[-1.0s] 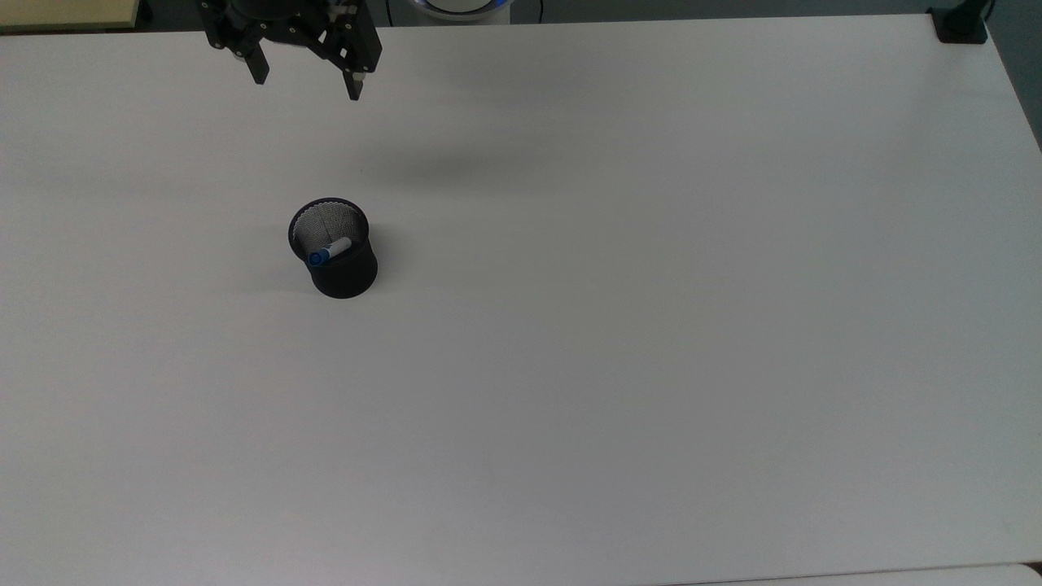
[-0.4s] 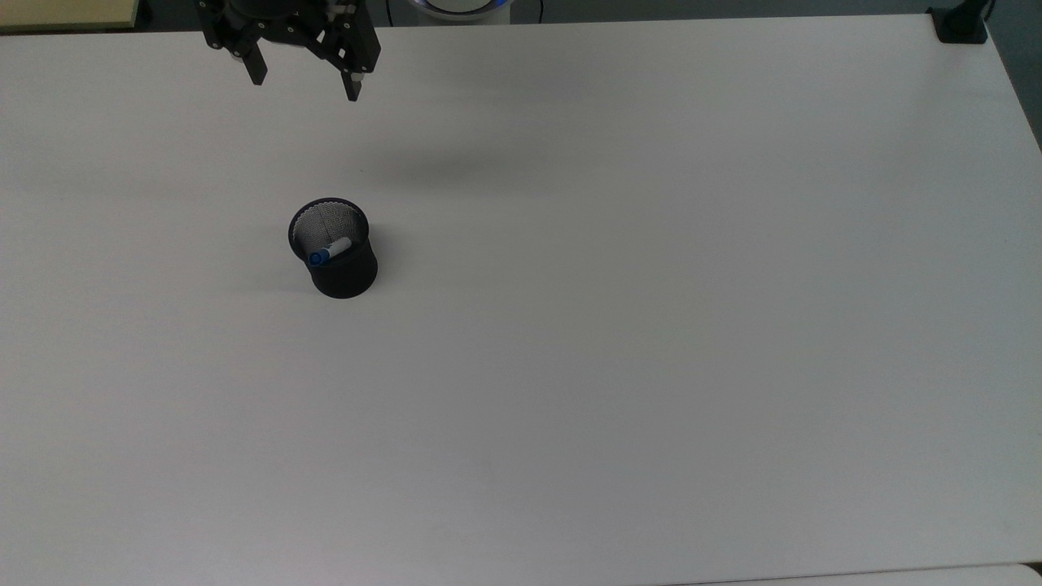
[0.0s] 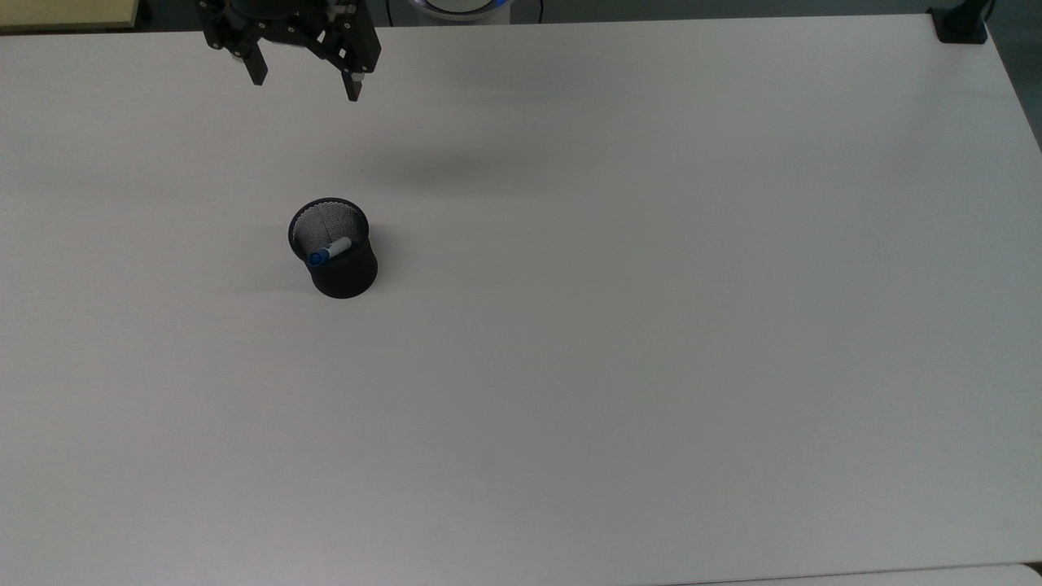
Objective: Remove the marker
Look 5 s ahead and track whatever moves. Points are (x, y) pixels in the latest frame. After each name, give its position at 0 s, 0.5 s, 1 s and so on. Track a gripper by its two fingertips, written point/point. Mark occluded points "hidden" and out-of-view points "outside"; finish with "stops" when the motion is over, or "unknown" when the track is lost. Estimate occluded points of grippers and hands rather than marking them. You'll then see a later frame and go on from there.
gripper: (266, 82)/(351, 95) (262, 101)/(348, 114) (295, 211)/(377, 228) (302, 255)/(376, 268) (300, 257)/(371, 265) (297, 248)/(354, 254) (306, 253)/(349, 257) (315, 262)/(337, 264) (315, 263)/(329, 264) (301, 262)/(316, 264) (273, 223)/(290, 225)

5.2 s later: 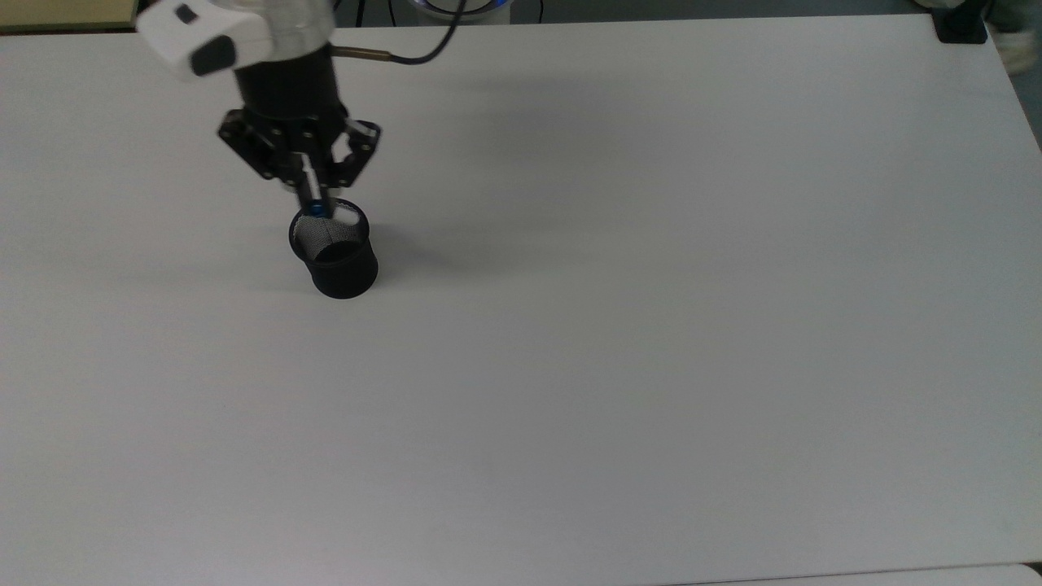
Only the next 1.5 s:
blue and white marker: (334, 213) (449, 202) (492, 233) (477, 244)
gripper: (309, 210)/(326, 211) (450, 211)/(465, 210) (492, 245)/(505, 245) (473, 247)/(516, 247)

